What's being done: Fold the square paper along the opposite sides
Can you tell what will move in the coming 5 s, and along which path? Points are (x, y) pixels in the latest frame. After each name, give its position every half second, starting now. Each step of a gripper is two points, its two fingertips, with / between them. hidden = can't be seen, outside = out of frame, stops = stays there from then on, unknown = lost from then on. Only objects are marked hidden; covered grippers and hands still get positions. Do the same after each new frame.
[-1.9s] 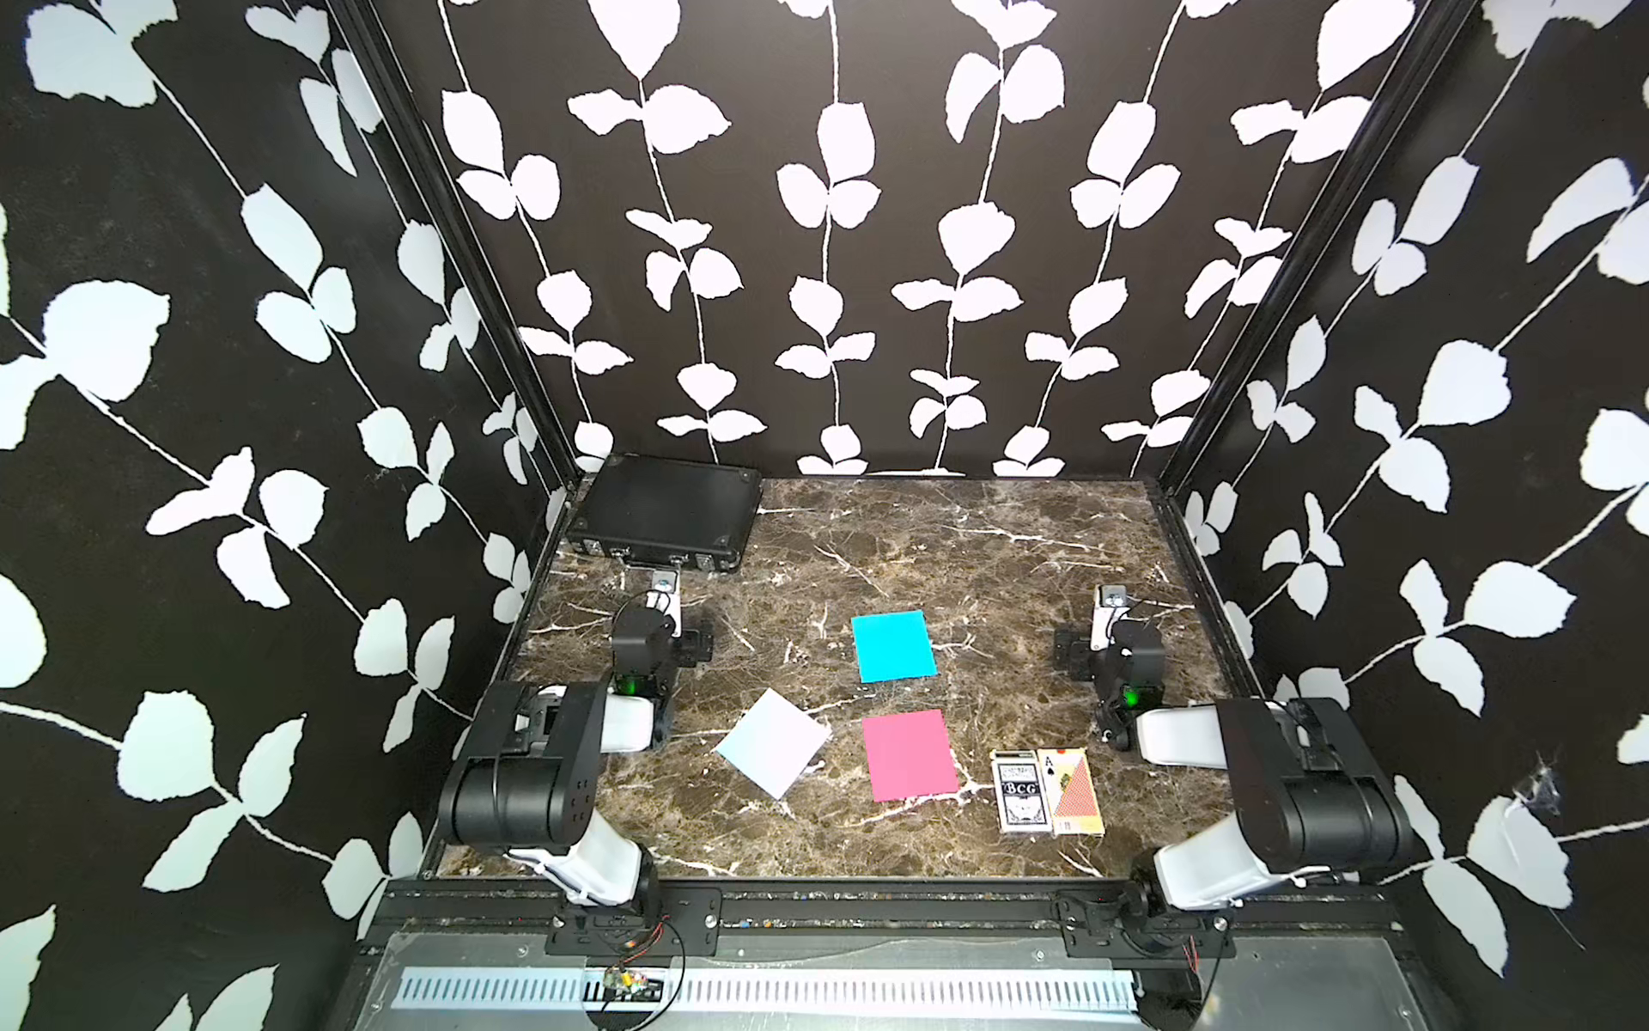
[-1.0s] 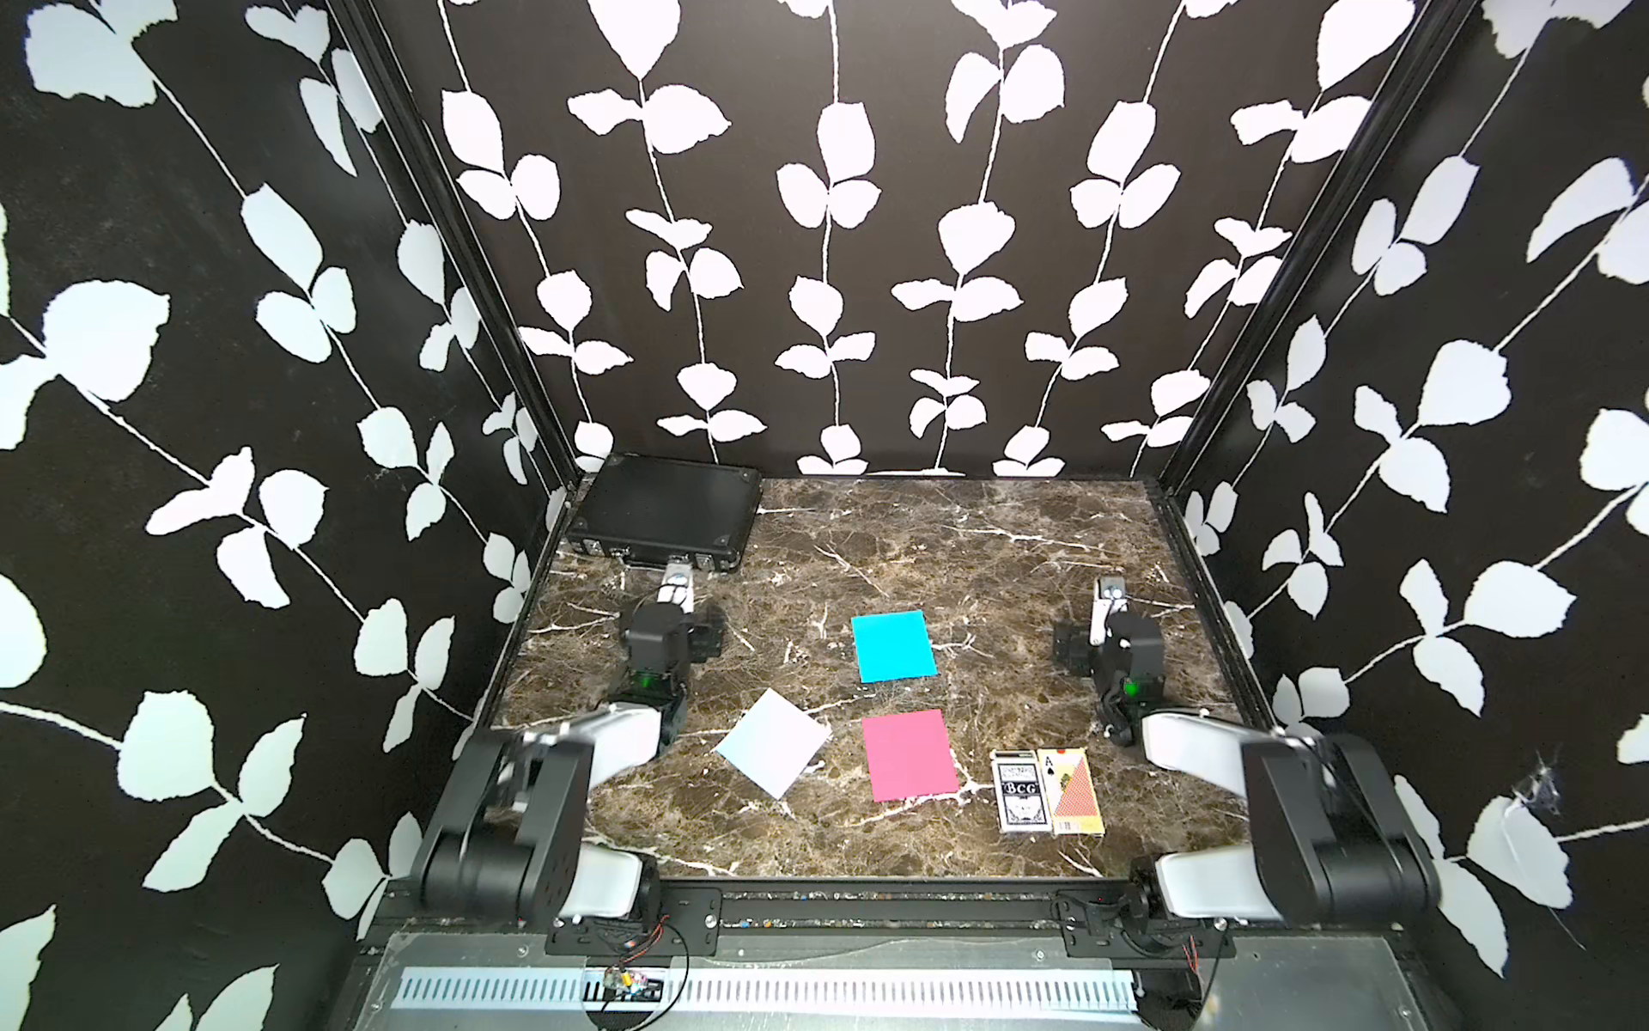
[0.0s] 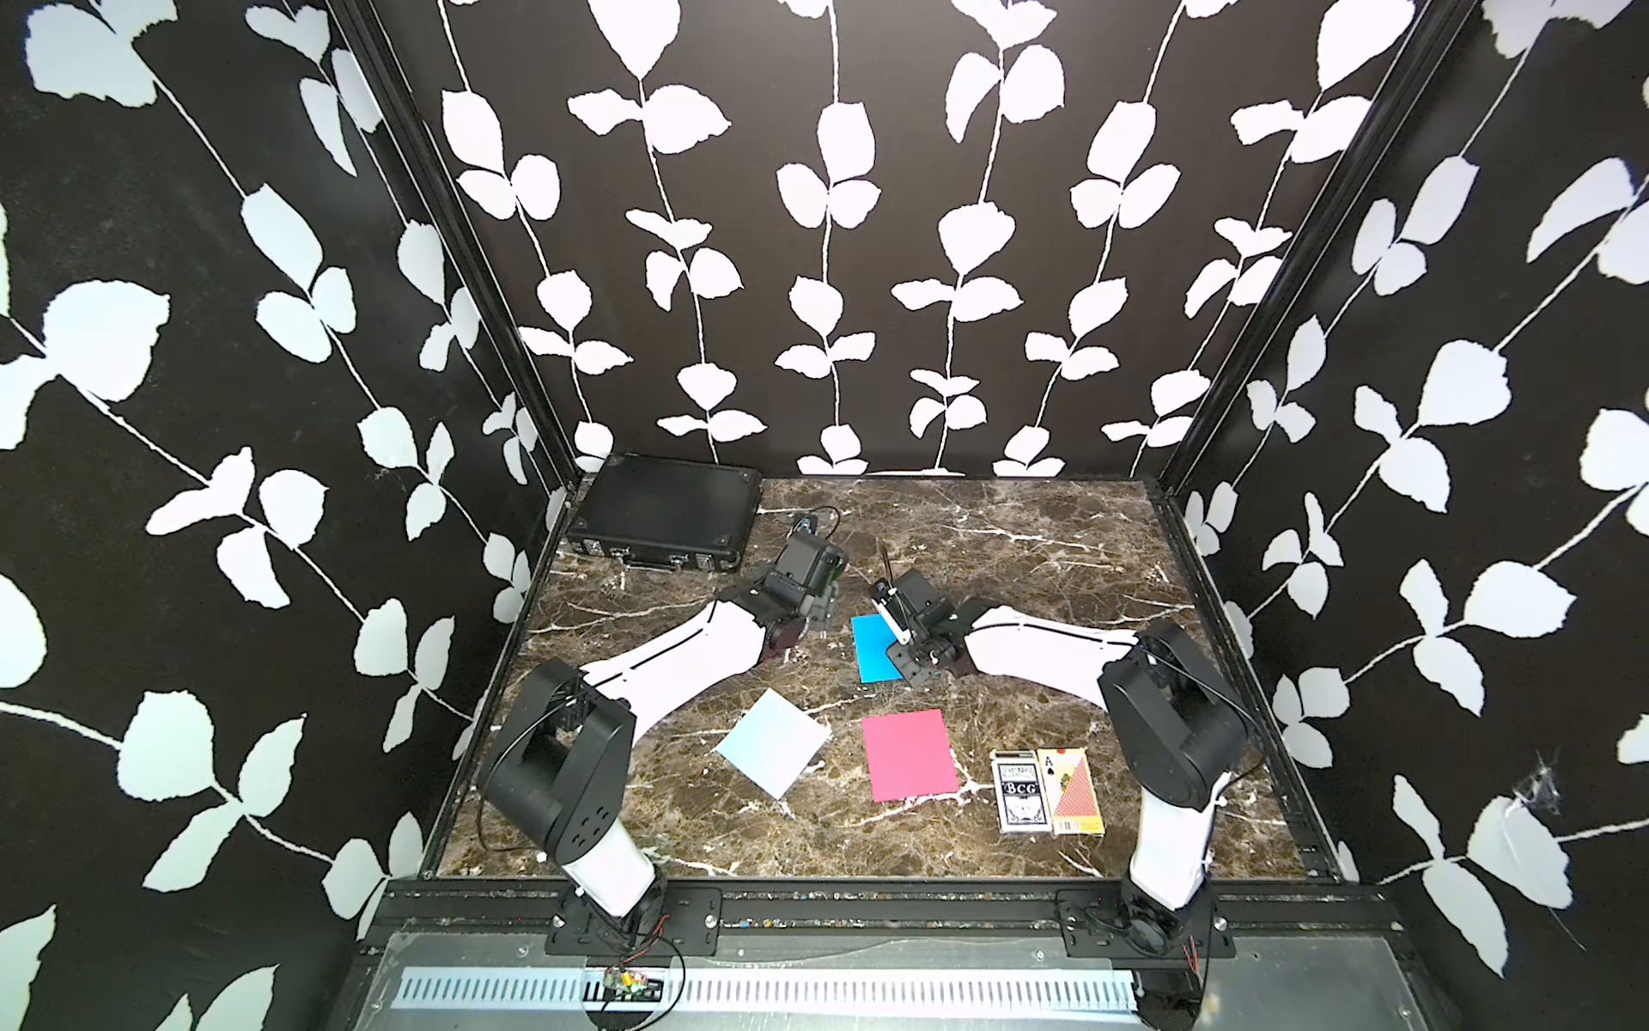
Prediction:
robot's left gripper: (764, 582)/(816, 591) (773, 603)/(810, 605) (782, 614)/(817, 614) (789, 620)/(824, 620) (813, 611)/(846, 612) (818, 616)/(855, 617) (826, 622)/(867, 623) (845, 638)/(884, 636) (853, 638)/(879, 636) (852, 638)/(882, 635) (824, 639)/(867, 636)

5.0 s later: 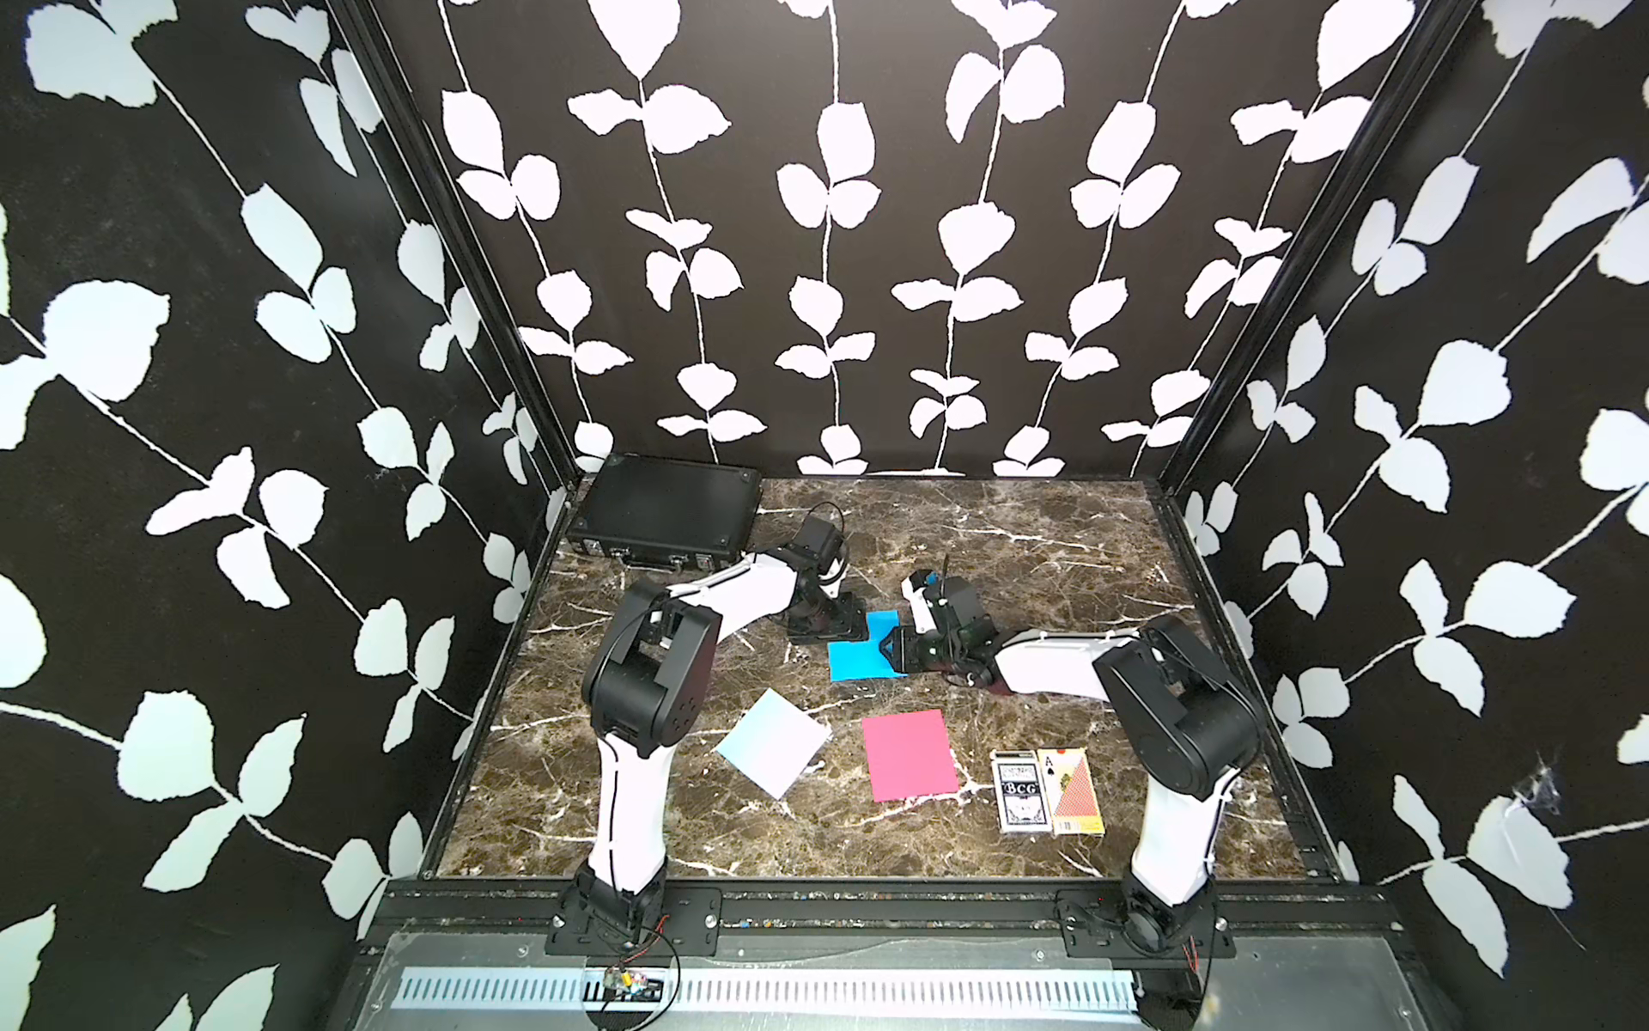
bright blue square paper: (866, 644) (867, 644) (868, 643) (865, 644) (855, 647) (848, 642) (848, 639) (850, 639) (850, 641) (846, 642) (851, 610)
robot's left gripper: (824, 639)/(867, 636) (817, 642)/(866, 636) (837, 638)/(871, 631) (831, 639)/(870, 631) (804, 644)/(852, 632) (816, 638)/(861, 619) (821, 640)/(853, 628) (823, 647)/(861, 633) (832, 662)/(858, 652) (834, 674)/(846, 669) (838, 631)/(850, 626)
robot's right gripper: (881, 649)/(901, 648) (881, 649)/(901, 648) (876, 649)/(895, 649) (876, 649)/(895, 649) (875, 647)/(894, 650) (862, 648)/(880, 652) (858, 647)/(875, 650) (858, 646)/(875, 650) (860, 645)/(877, 650) (877, 644)/(895, 651) (897, 589)/(913, 604)

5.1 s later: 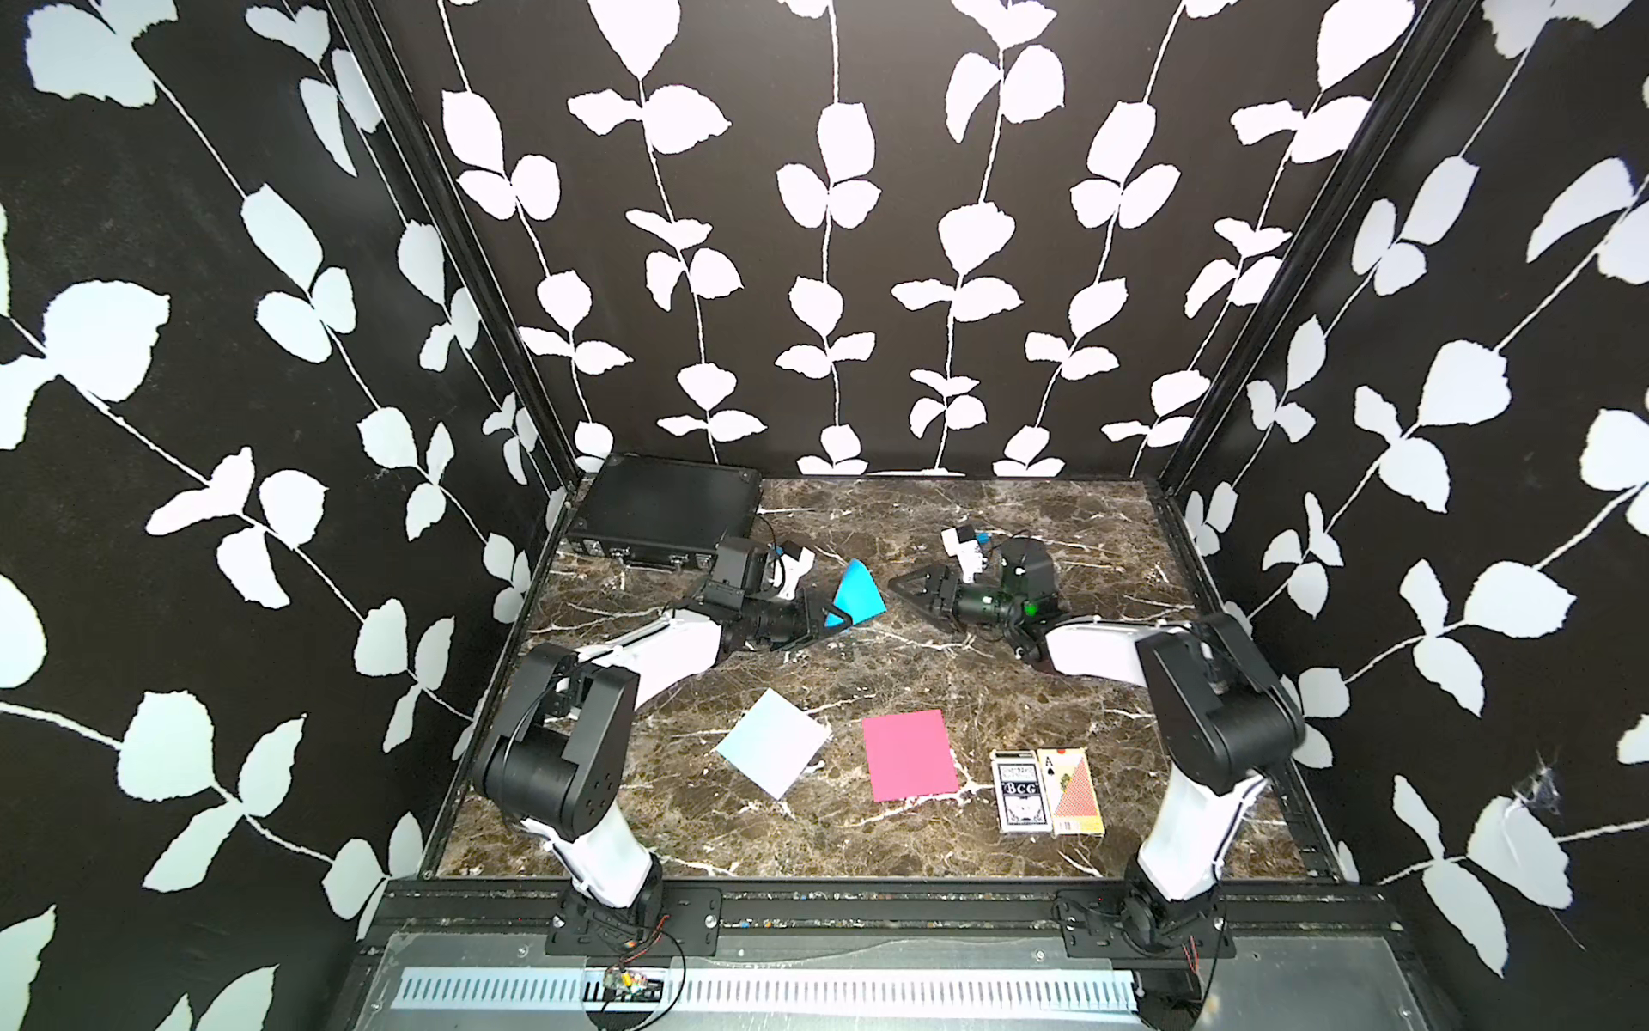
bright blue square paper: (853, 598) (856, 595) (860, 585) (863, 557) (853, 537) (848, 534) (848, 536) (850, 538) (861, 550) stops
robot's left gripper: (841, 627)/(852, 622) (844, 624)/(854, 619) (840, 625)/(855, 619) (806, 586)/(835, 562) (828, 570)/(844, 543) (831, 565)/(845, 539) (831, 564)/(845, 538) (832, 562)/(844, 541) (832, 560)/(843, 543) (836, 555)/(839, 550) (838, 560)/(838, 559)
robot's right gripper: (890, 583)/(903, 600) (869, 570)/(877, 586) (869, 580)/(869, 581) (885, 538)/(885, 538) (867, 524)/(867, 525) (873, 532)/(873, 532) (877, 536)/(877, 537) (884, 536)/(885, 536) (898, 542)/(898, 543) (896, 545)/(896, 545) (894, 559)/(900, 565)

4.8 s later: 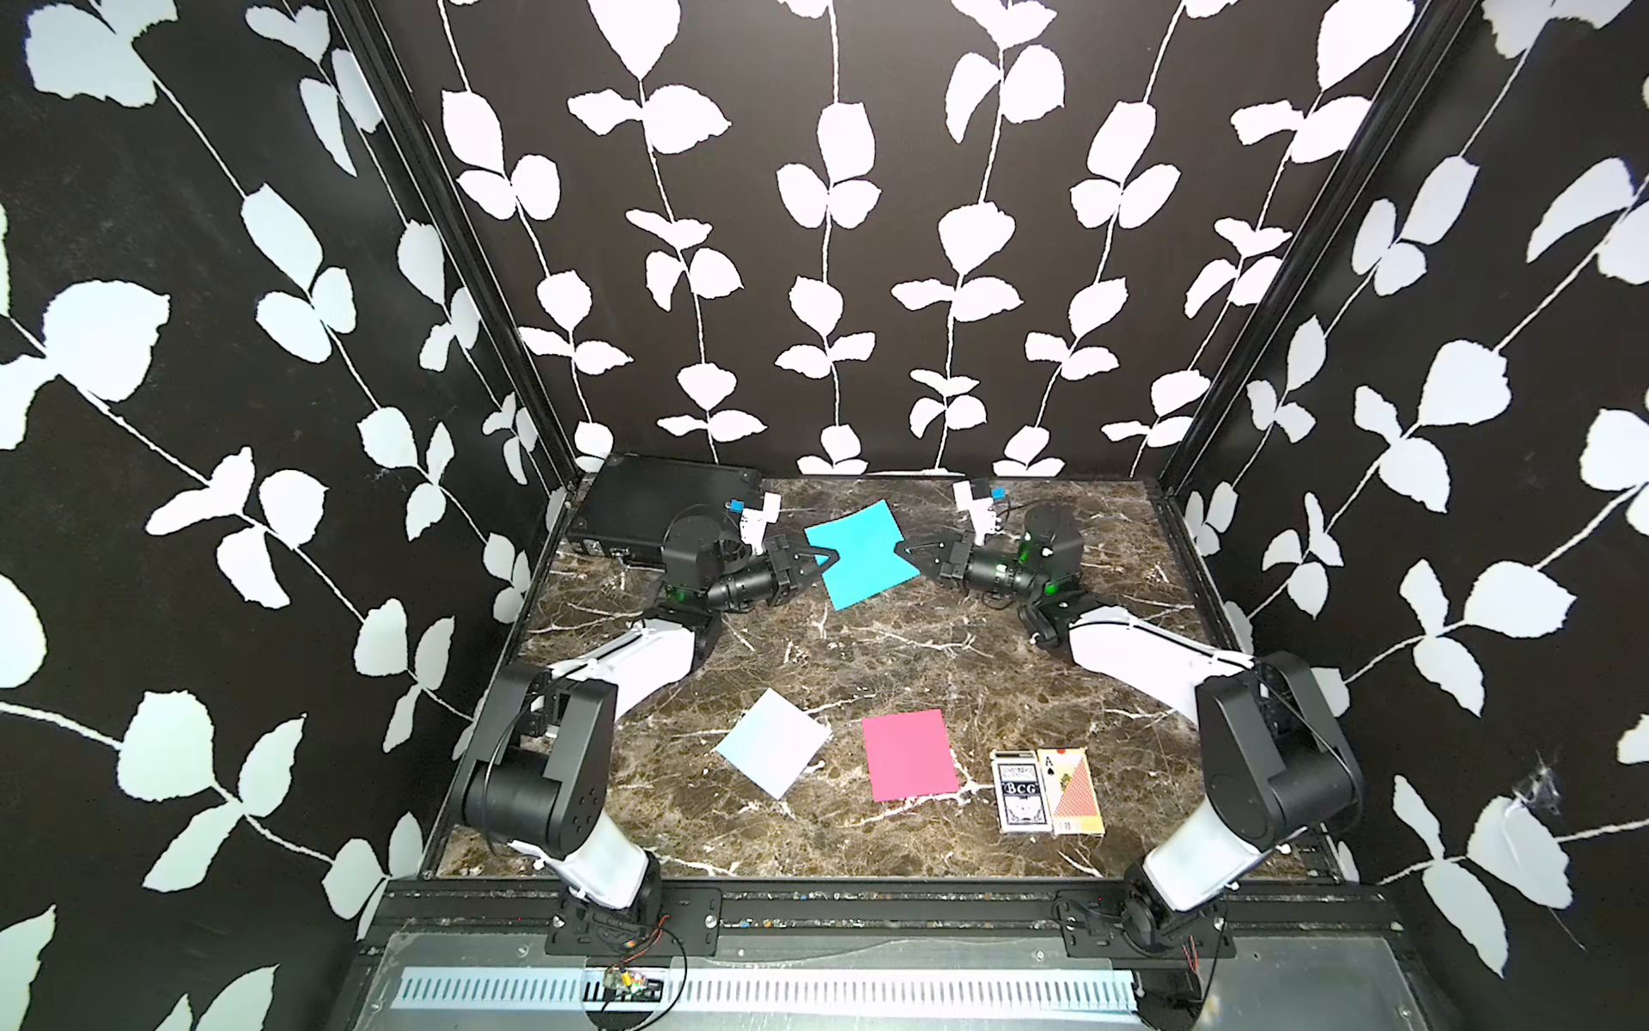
robot's right gripper: (896, 548)/(896, 548) (887, 565)/(900, 573) (871, 560)/(880, 570) (893, 551)/(896, 558) (890, 560)/(893, 566) (861, 577)/(865, 584) (844, 579)/(849, 586) (836, 573)/(837, 577) stops

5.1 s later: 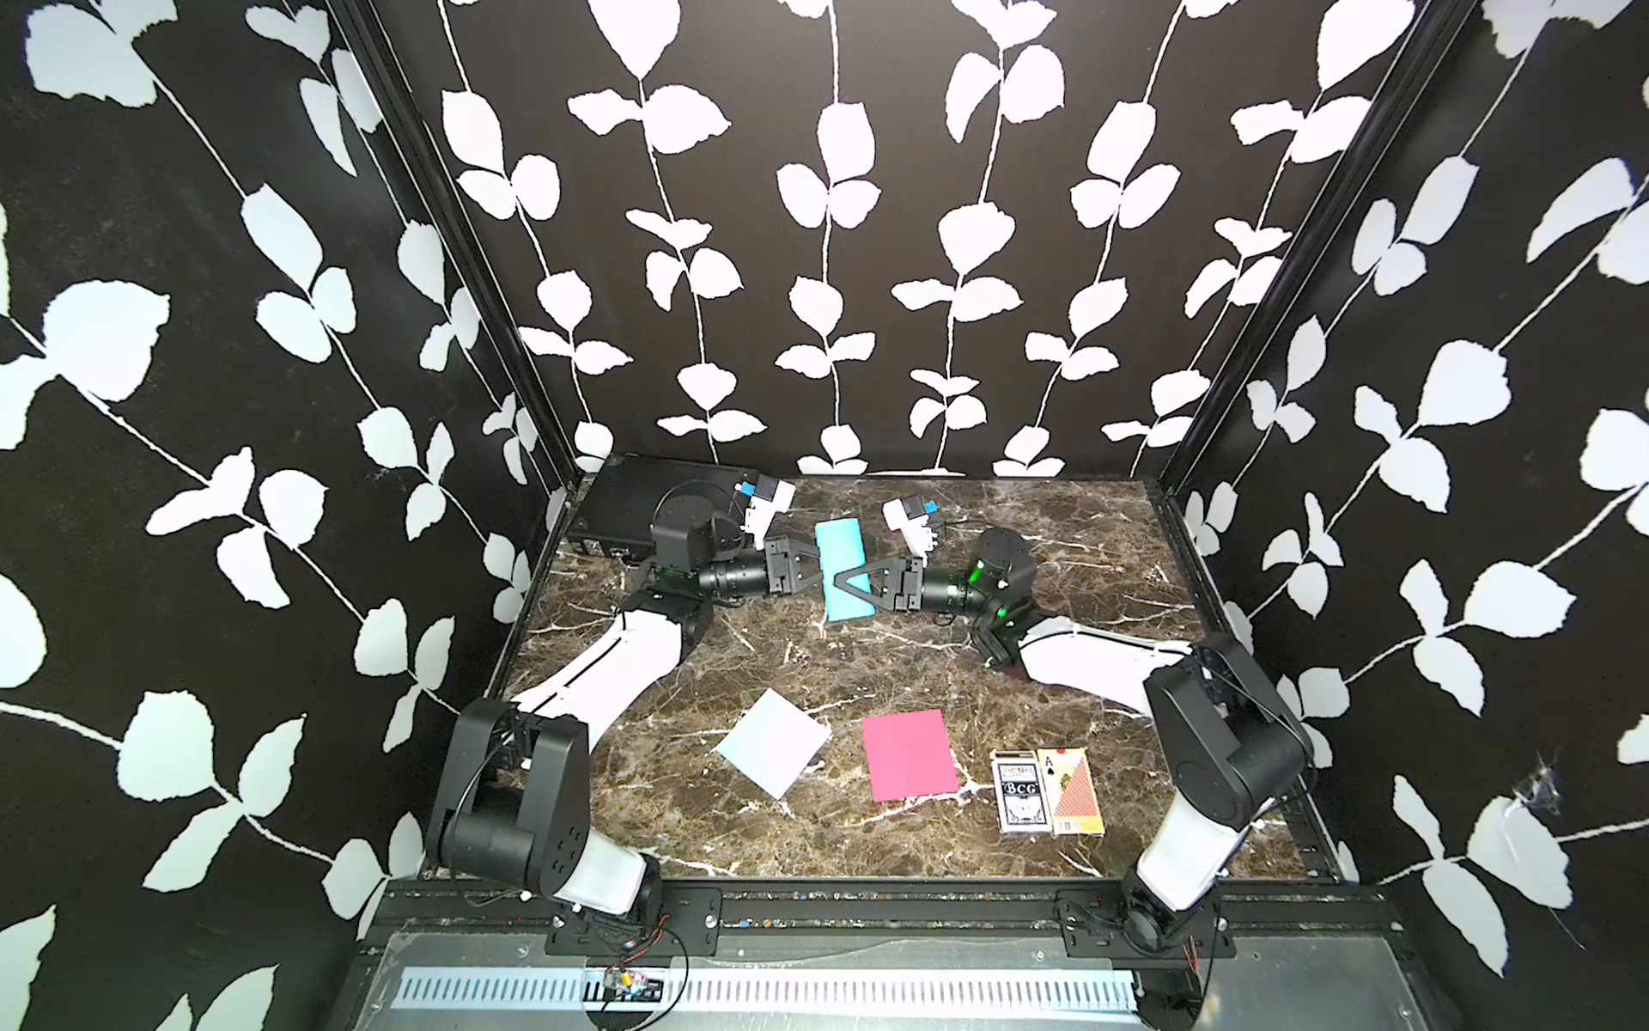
bright blue square paper: (842, 570) (845, 570) (845, 573) (846, 576) (850, 569) (850, 567) (853, 569) (864, 637) (857, 663) stops
robot's left gripper: (843, 563)/(844, 562) (843, 563)/(844, 562) (843, 564)/(844, 563) (789, 539)/(800, 534) (815, 552)/(832, 547) (839, 556)/(840, 555) (844, 558)/(845, 558) (865, 629)/(867, 629) (853, 660)/(855, 659) stops
robot's right gripper: (834, 579)/(835, 581) (834, 581)/(834, 582) (833, 583)/(833, 584) (835, 586)/(835, 586) (836, 578)/(836, 578) (836, 577)/(836, 578) (894, 563)/(906, 564) (897, 645)/(909, 635) (868, 673)/(877, 665) (851, 654)/(856, 649) (864, 669)/(868, 665)

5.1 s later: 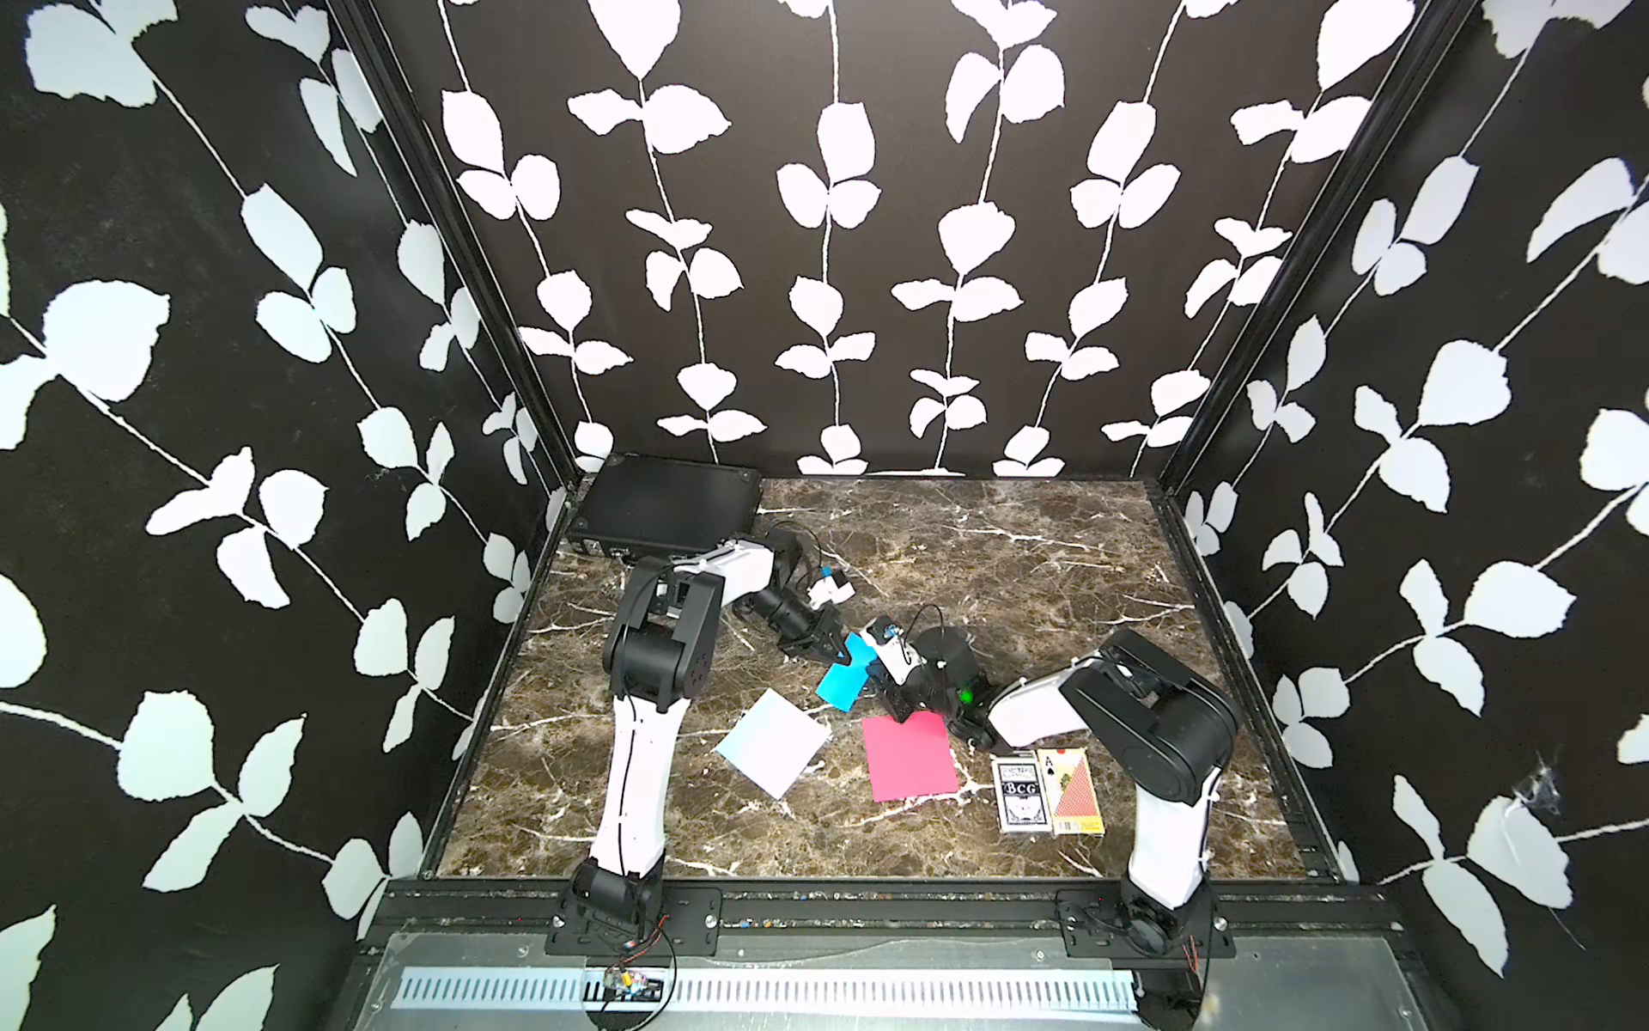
robot's right gripper: (868, 671)/(872, 667) (848, 655)/(850, 654) (833, 663)/(834, 662) (843, 652)/(843, 651) (842, 665)/(843, 664) (843, 676)/(844, 675) (843, 688)/(844, 687) (843, 696)/(844, 694) (863, 694)/(864, 694) (849, 646)/(850, 646) (845, 645)/(845, 644)

